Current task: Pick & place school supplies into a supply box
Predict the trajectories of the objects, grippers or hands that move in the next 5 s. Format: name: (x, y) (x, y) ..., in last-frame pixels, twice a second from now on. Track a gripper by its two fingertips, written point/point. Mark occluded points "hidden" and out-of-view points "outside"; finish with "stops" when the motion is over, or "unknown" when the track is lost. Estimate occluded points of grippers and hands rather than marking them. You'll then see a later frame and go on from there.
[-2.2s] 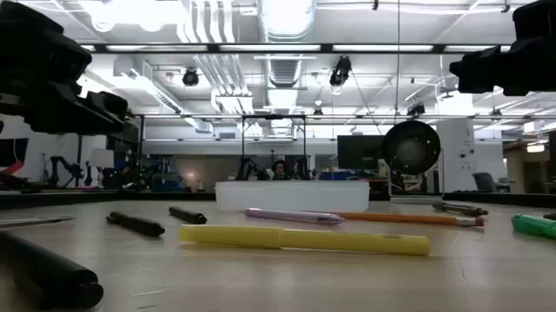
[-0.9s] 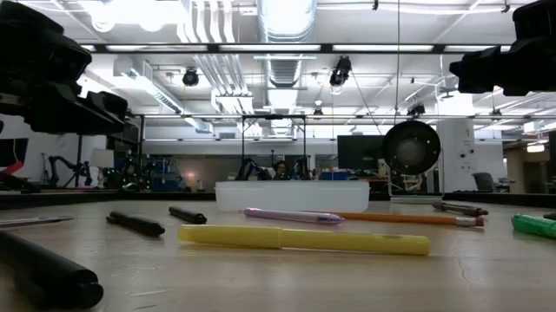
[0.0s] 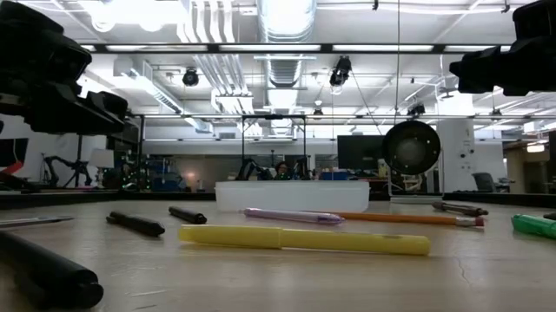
robot's right gripper: (457, 70)/(451, 71) (457, 70)/(451, 71) (457, 70)/(451, 71) (457, 70)/(451, 71) (457, 70)/(451, 71) (457, 70)/(451, 71) (457, 70)/(451, 71) (456, 31)/(451, 33) outside outside outside

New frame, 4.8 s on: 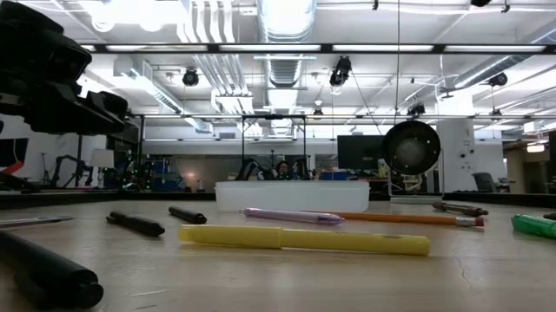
robot's right gripper: outside outside outside outside outside outside outside (361, 26)/(361, 34) (411, 88)/(411, 93) (406, 109)/(407, 113) (378, 106)/(379, 111)

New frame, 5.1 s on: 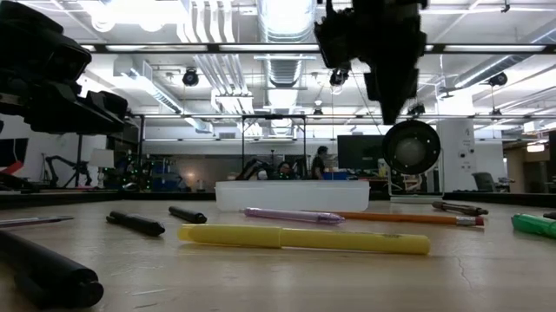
robot's right gripper: (391, 118)/(391, 122) (417, 164)/(418, 167) (432, 203)/(433, 204) (433, 204)/(432, 205) (450, 202)/(449, 202) (460, 214)/(459, 213) (467, 223)/(465, 221) (471, 225)/(469, 223) (480, 236)/(478, 235) (481, 244)/(479, 242) (472, 243)/(468, 240)

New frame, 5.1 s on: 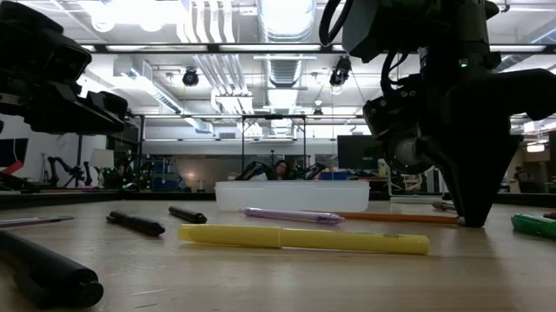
orange pencil: (390, 218) (389, 217) (388, 216) (376, 208) (343, 179) (313, 151) (295, 145) (296, 147) (297, 163) (297, 205) hidden
robot's right gripper: (471, 243)/(468, 240) (471, 241)/(471, 241) (468, 231)/(468, 231) (453, 216)/(453, 216) (415, 191)/(415, 191) (371, 170)/(371, 170) (349, 167)/(349, 167) (350, 168)/(350, 168) (353, 173)/(353, 172) (347, 175)/(350, 170) (340, 167)/(343, 165)

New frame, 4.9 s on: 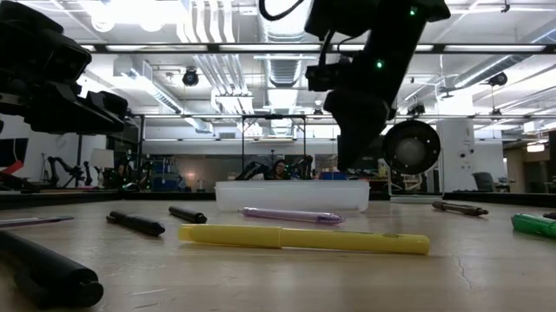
green highlighter: (539, 226) (539, 226) (539, 226) (539, 226) (539, 226) (539, 226) (539, 226) (515, 217) (474, 201) (425, 179) (346, 135)
robot's right gripper: (342, 169)/(345, 166) (357, 165)/(357, 165) (413, 163)/(401, 162) (501, 167)/(477, 166) outside/(551, 177) outside outside/(554, 223) outside outside (411, 170)/(411, 170) (322, 120)/(322, 120)

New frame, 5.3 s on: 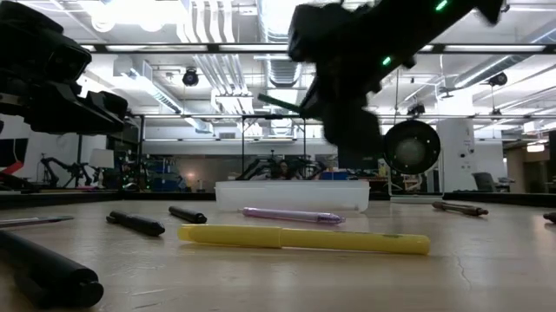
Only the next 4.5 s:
green highlighter: (299, 109) (285, 116) (284, 129) hidden hidden hidden hidden hidden hidden hidden
robot's right gripper: (302, 111)/(302, 111) (281, 110)/(281, 110) (287, 134)/(287, 134) (288, 141)/(290, 135) (288, 136)/(289, 130) (286, 123)/(289, 118) (273, 146)/(275, 144) (307, 148)/(311, 148) (311, 158)/(315, 159) (308, 183)/(313, 183)

